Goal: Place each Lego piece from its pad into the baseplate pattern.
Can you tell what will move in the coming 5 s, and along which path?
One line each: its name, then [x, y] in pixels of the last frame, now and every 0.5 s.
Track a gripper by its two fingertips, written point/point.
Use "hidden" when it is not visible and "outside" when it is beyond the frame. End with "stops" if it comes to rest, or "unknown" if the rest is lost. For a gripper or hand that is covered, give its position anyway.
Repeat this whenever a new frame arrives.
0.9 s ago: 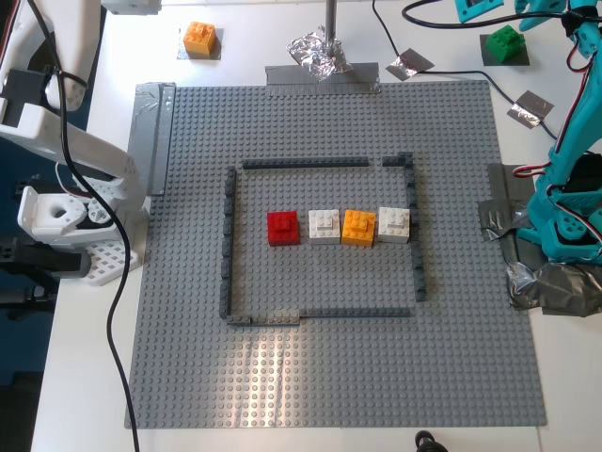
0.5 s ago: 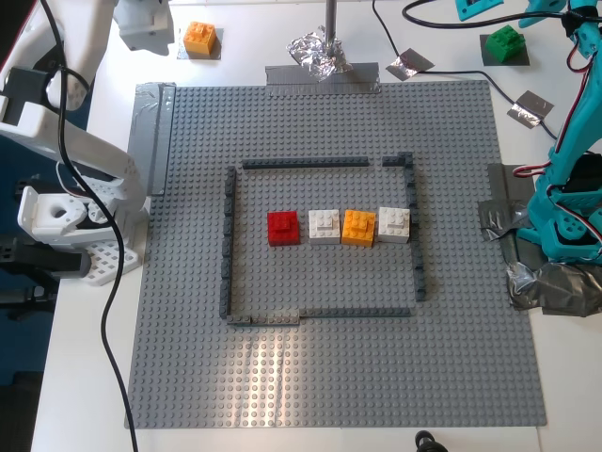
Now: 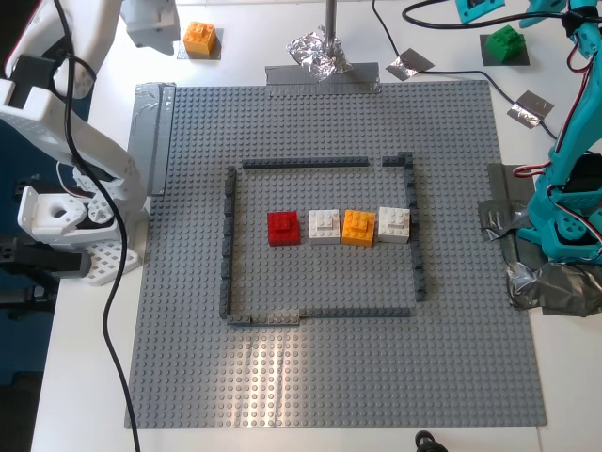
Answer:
orange Lego piece: [199, 39] [199, 39] [199, 39] [199, 39] [199, 39] [200, 38] [200, 38] [200, 38] [201, 38] [204, 43] [207, 87]
green Lego piece: [505, 43] [505, 43] [505, 43] [505, 43] [506, 45] [485, 49] [464, 53] [434, 89] [402, 144] [389, 193] [366, 229]
left gripper: [171, 54]/[178, 39] [171, 43]/[178, 27] [180, 32]/[188, 18] [195, 35]/[205, 23] [198, 38]/[208, 26] [196, 38]/[206, 28] [194, 39]/[203, 29] [194, 39]/[203, 30] [196, 38]/[204, 32] [198, 42]/[207, 35] [197, 85]/[208, 78]
right gripper: [521, 29]/[512, 9] [518, 40]/[503, 21] [514, 46]/[498, 26] [512, 45]/[499, 28] [511, 49]/[501, 37] [491, 52]/[481, 41] [471, 55]/[461, 45] [442, 89]/[430, 81] [409, 142]/[395, 138] [396, 189]/[382, 188] [373, 224]/[359, 225]

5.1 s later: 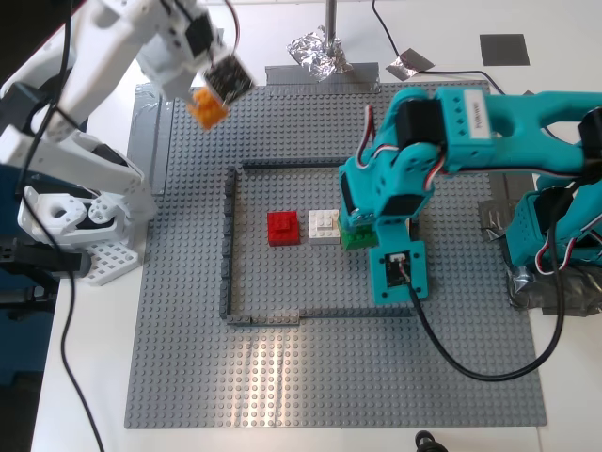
orange Lego piece: [207, 108] hidden hidden [255, 229] stops
green Lego piece: [358, 233] [349, 240] [339, 247] [333, 252] [326, 252] stops
left gripper: [196, 105]/[207, 98] [217, 189]/[231, 189] [231, 215]/[245, 214] [245, 226]/[259, 224] [250, 227]/[265, 225] [242, 220]/[261, 218] [227, 189]/[247, 184] [205, 134]/[221, 123] [173, 76]/[185, 63] [145, 44]/[153, 28] [133, 34]/[139, 16]
right gripper: [366, 228]/[352, 229] [356, 235]/[342, 236] [347, 242]/[333, 243] [341, 247]/[327, 248] [334, 247]/[320, 248] [333, 247]/[316, 247] [337, 247]/[314, 248] [337, 244]/[312, 245] [351, 205]/[327, 201] [387, 135]/[366, 123] [438, 75]/[423, 56]

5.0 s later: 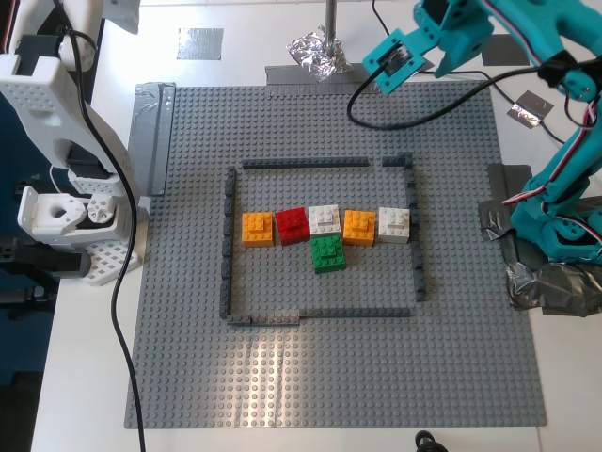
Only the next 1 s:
left gripper: [133, 34]/[139, 16] [148, 26]/[151, 8] [156, 22]/[161, 4]
right gripper: [438, 75]/[423, 56] [489, 48]/[477, 25] [513, 28]/[502, 8]

